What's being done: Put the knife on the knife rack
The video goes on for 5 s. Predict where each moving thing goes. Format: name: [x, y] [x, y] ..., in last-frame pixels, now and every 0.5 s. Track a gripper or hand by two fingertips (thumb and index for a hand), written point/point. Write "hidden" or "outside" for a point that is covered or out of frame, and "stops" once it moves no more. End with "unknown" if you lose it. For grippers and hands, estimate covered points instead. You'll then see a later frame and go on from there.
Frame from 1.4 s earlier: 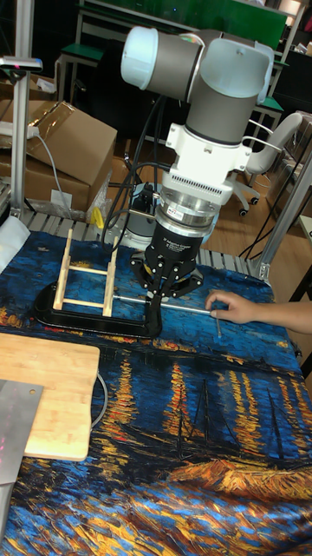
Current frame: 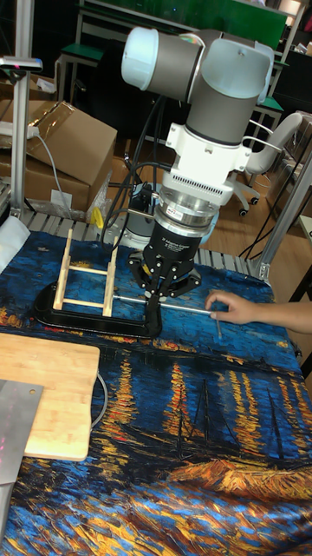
human hand: [211, 315]/[207, 309] [216, 324]/[206, 314] [222, 332]/[205, 318] [225, 338]/[205, 322] [224, 338]/[209, 327] [223, 337]/[214, 331] [222, 336]/[216, 331] [222, 335]/[208, 318] [221, 331]/[204, 307] [219, 314]/[208, 307] [218, 307]/[210, 307]

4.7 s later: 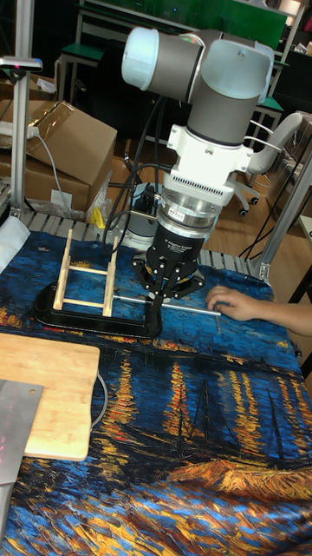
black two-finger gripper: [155, 312]/[158, 313] [155, 312]/[159, 313] [154, 311]/[158, 312] [153, 313]/[157, 314] [152, 316]/[156, 317] [150, 320]/[154, 321] [148, 324]/[152, 325] [146, 324]/[150, 325] [145, 324]/[149, 325] [143, 324]/[147, 325] [141, 325]/[145, 326]
human hand: [218, 308]/[209, 307] [218, 306]/[211, 307] [218, 309]/[203, 304] [219, 321]/[197, 304] [219, 330]/[195, 306] [219, 330]/[195, 306] [219, 330]/[195, 306] [220, 331]/[196, 306] [222, 332]/[197, 306] [224, 332]/[197, 305] [235, 341]/[218, 327]

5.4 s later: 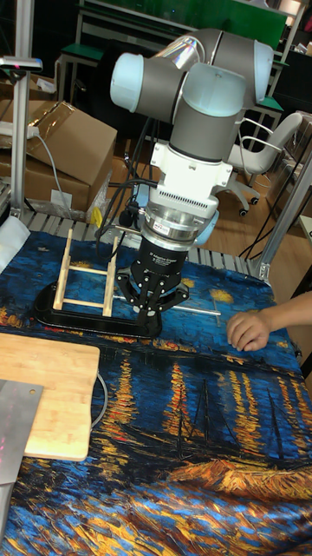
black two-finger gripper: [139, 325]/[143, 326] [143, 326]/[147, 327] [144, 334]/[148, 335] [140, 352]/[145, 353] [139, 369]/[144, 370] [140, 385]/[144, 386] [128, 406]/[133, 408] [116, 427]/[122, 429] [96, 438]/[103, 440] [57, 443]/[69, 446] [18, 448]/[35, 452]
human hand: [246, 349]/[239, 349] [246, 344]/[239, 347] [248, 340]/[238, 347] [250, 340]/[237, 348] [249, 346]/[237, 352] [244, 360]/[237, 359] [245, 366]/[239, 368] [246, 372]/[241, 377] [247, 374]/[242, 381] stops

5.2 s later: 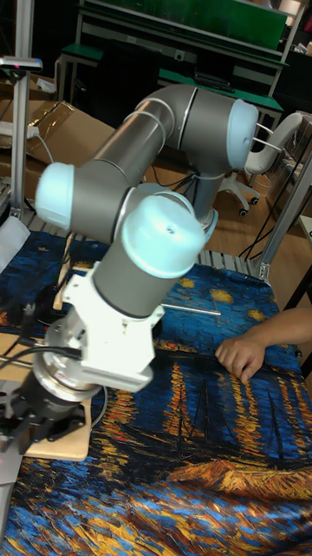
black two-finger gripper: [3, 450]/[21, 454] [2, 447]/[14, 451] [1, 443]/[6, 448] [0, 439]/[0, 445] [0, 436]/[0, 441] [0, 438]/[0, 442] [0, 448]/[5, 452] [0, 461]/[12, 464] [18, 474]/[33, 477] [40, 482]/[56, 487] [34, 483]/[50, 489]

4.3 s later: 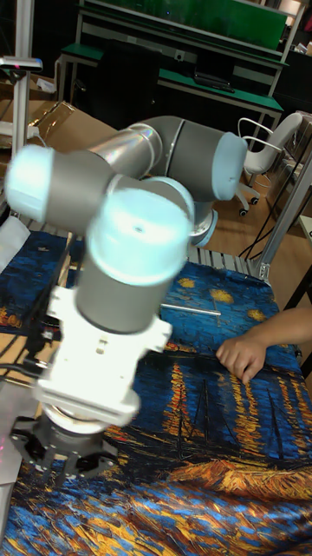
black two-finger gripper: [44, 482]/[59, 486] [35, 483]/[51, 489] [35, 484]/[51, 490] [52, 492]/[68, 496] [57, 491]/[76, 494] [58, 487]/[80, 491] [53, 484]/[75, 488] [38, 482]/[59, 487] [31, 479]/[54, 484] [23, 476]/[47, 480] [18, 474]/[42, 479]
human hand: [249, 375]/[245, 383] [249, 375]/[245, 383] [249, 375]/[245, 383] [249, 375]/[245, 383] [249, 374]/[246, 381] [250, 373]/[247, 379] [248, 372]/[243, 379] [240, 372]/[231, 382] stops

